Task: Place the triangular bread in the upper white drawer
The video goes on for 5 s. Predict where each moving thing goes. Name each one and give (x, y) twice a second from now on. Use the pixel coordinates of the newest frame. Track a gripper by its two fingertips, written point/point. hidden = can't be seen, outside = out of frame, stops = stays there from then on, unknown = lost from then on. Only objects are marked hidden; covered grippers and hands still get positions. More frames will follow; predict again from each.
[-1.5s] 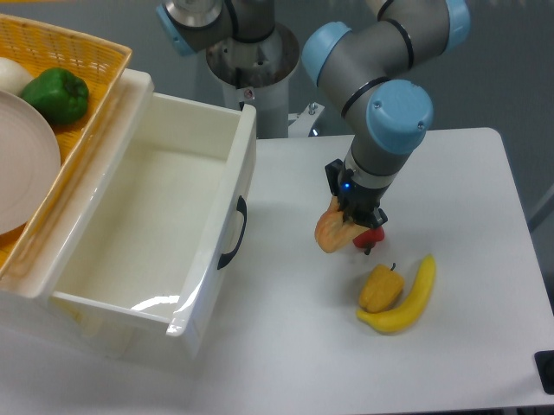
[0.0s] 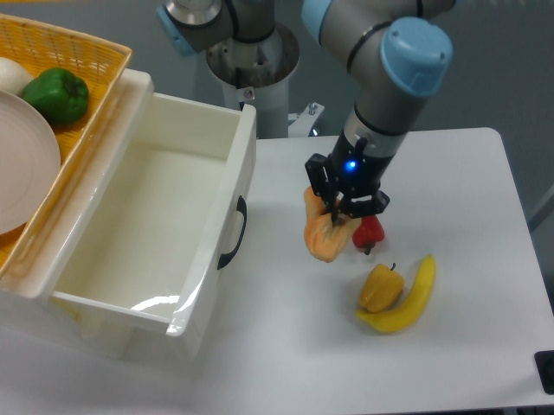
triangular bread: (329, 227) (286, 206) (241, 189) (201, 184) (179, 189) (169, 195) (163, 201) (172, 224) (177, 239) stops
gripper: (329, 221)/(327, 220) (288, 202)/(286, 201) (243, 188)/(241, 187) (197, 178)/(195, 177) (178, 186)/(174, 183) (166, 189)/(163, 187) (169, 197)/(149, 185) (172, 199)/(142, 180) (176, 198)/(146, 179) (240, 193)/(195, 167) (296, 195)/(242, 170)

